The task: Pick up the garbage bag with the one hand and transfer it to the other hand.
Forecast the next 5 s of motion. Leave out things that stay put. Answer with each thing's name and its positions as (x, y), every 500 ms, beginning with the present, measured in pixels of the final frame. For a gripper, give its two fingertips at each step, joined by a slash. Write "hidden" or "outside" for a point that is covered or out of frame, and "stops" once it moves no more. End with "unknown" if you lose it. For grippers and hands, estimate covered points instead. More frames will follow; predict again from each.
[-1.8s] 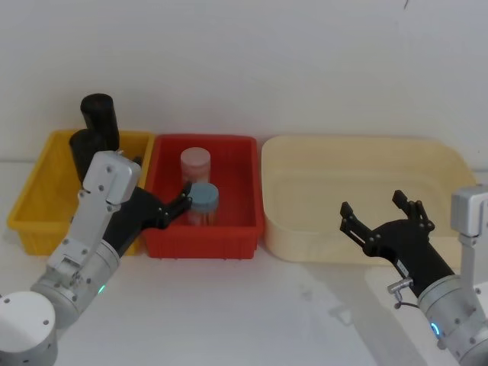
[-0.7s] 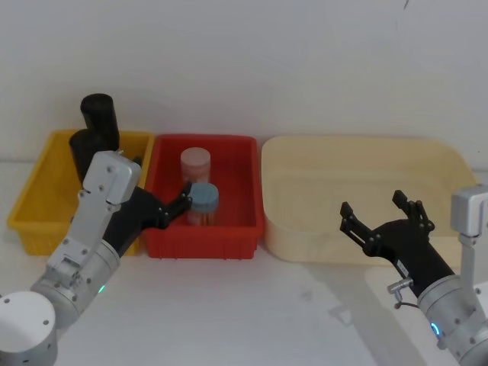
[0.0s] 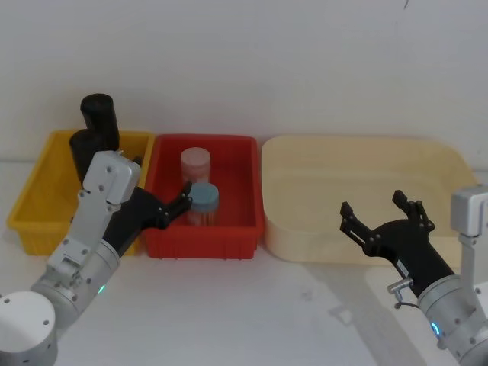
robot's left gripper: (150, 160)/(196, 187) (152, 148)/(198, 177) (111, 116)/(159, 150) (62, 114)/(113, 143) (48, 126)/(96, 146) (52, 136)/(97, 153) (65, 142)/(107, 159) (72, 140)/(112, 159) (75, 134)/(111, 153) (83, 136)/(104, 147) (84, 136)/(104, 146)
robot's right gripper: (345, 204)/(395, 191) (334, 201)/(383, 185) (296, 183)/(340, 160) (251, 162)/(290, 138) (226, 144)/(265, 120) (218, 140)/(256, 117) (216, 135)/(254, 114) (217, 129)/(255, 109) (215, 134)/(252, 116) (212, 144)/(248, 126) (198, 166)/(231, 145)

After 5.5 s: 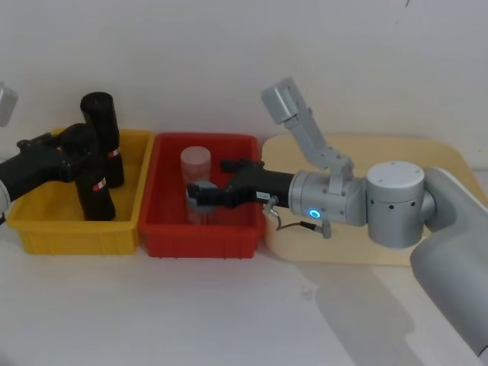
black garbage bag roll: (89, 173) (89, 173) (89, 173) (89, 173) (89, 173) (91, 166) (101, 130) (112, 94) (175, 84) (252, 80) (288, 79)
toothpick jar with blue lid: (202, 206) (202, 206) (202, 206) (202, 206) (202, 205) (205, 199) (217, 170) (229, 141) (287, 131) (355, 125) (345, 184)
robot's left gripper: (84, 136)/(104, 146) (83, 135)/(104, 146) (83, 135)/(104, 146) (83, 135)/(104, 146) (83, 135)/(104, 146) (83, 135)/(104, 146) (84, 117)/(105, 129) (98, 50)/(122, 64) (169, 30)/(191, 45) (258, 36)/(278, 51) (295, 36)/(315, 52)
robot's right gripper: (188, 187)/(219, 162) (181, 199)/(211, 173) (181, 198)/(211, 171) (182, 202)/(212, 176) (185, 201)/(211, 178) (189, 198)/(208, 181) (188, 186)/(208, 167) (207, 136)/(230, 116) (274, 99)/(301, 81) (348, 106)/(378, 92) (378, 125)/(419, 108)

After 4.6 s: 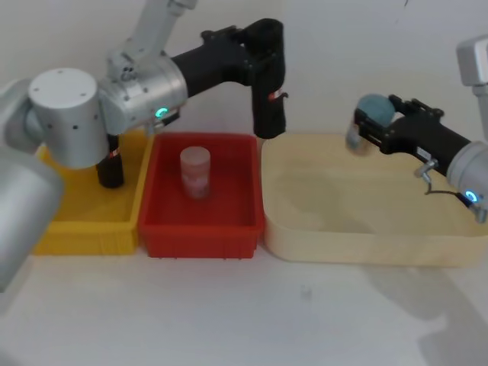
black garbage bag roll: (267, 79) (294, 79) (302, 79) (304, 79) (305, 79) (305, 79) (307, 77) (309, 75) (315, 74) (341, 79) (367, 85)
toothpick jar with blue lid: (369, 124) (339, 199) stops
robot's left gripper: (270, 36)/(290, 51) (299, 37)/(319, 53) (307, 37)/(327, 53) (310, 37)/(330, 53) (311, 37)/(331, 53) (311, 37)/(331, 53) (311, 37)/(331, 53) (311, 37)/(331, 53) (311, 37)/(331, 53) (303, 30)/(339, 60) (302, 30)/(340, 61)
robot's right gripper: (357, 110)/(387, 97) (380, 127)/(424, 109) (367, 123)/(412, 102) (312, 119)/(353, 90) (283, 116)/(323, 85) (286, 95)/(329, 71) (290, 85)/(324, 68) (295, 80)/(319, 69) (295, 80)/(319, 69) (307, 81)/(332, 71) (349, 89)/(375, 82)

